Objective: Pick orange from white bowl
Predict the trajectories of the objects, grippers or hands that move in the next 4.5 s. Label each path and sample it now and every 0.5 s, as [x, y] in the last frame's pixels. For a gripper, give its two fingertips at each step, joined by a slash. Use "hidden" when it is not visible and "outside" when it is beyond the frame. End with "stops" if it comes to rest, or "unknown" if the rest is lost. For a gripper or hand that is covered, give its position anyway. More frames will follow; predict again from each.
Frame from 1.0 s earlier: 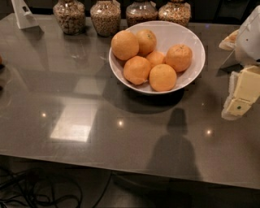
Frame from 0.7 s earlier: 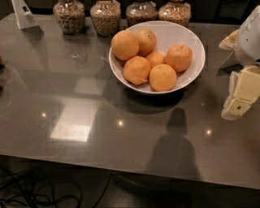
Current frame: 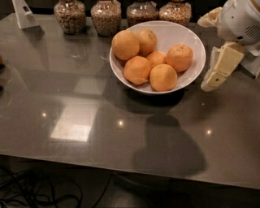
robot gripper: [199, 23]/[204, 88] [185, 14]/[191, 73] [178, 16]/[183, 63] [173, 28]/[177, 62] [170, 34]/[175, 67] [168, 38]/[176, 71] [169, 41]/[180, 74] [171, 43]/[182, 74] [174, 44]/[181, 73] [177, 45]/[182, 75]

